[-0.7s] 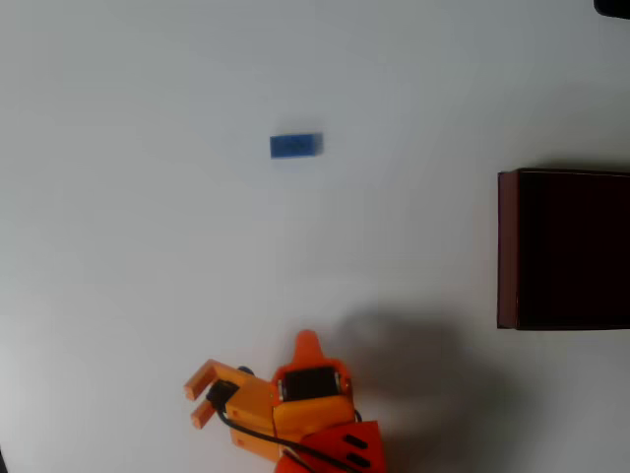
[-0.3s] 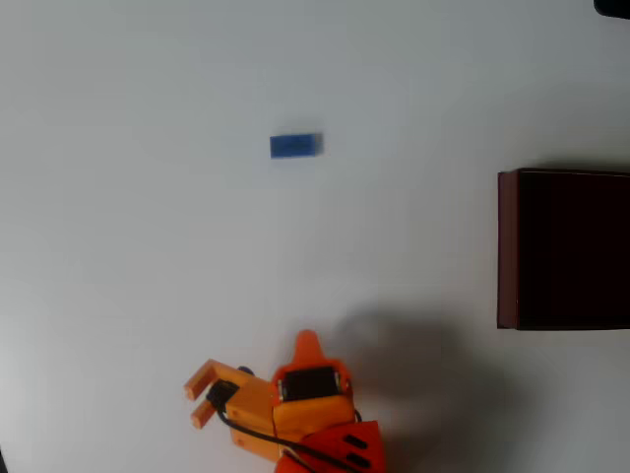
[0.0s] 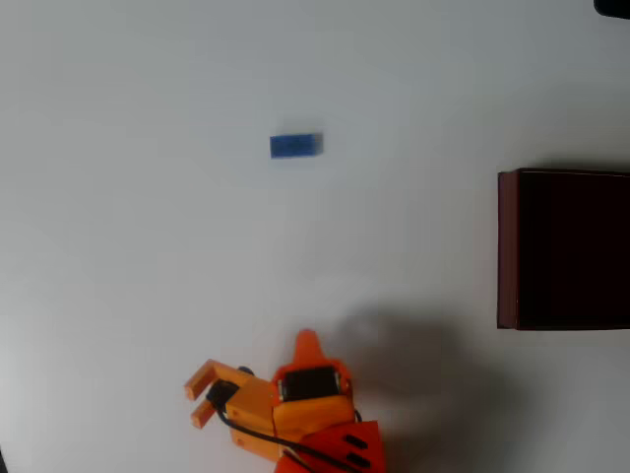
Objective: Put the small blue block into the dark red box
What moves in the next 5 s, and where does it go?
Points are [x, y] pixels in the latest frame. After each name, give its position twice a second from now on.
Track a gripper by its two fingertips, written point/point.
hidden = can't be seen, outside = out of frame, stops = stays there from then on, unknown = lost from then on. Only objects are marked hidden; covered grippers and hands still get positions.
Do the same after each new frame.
orange robot gripper: [306, 330]/[307, 336] [298, 276]/[299, 282] [288, 212]/[289, 221] [278, 149]/[282, 176] [275, 122]/[280, 173] [279, 117]/[284, 169] [291, 124]/[294, 162] [325, 148]/[325, 168] [462, 205]/[456, 222] [598, 262]/[587, 276] [494, 285]/[487, 296]

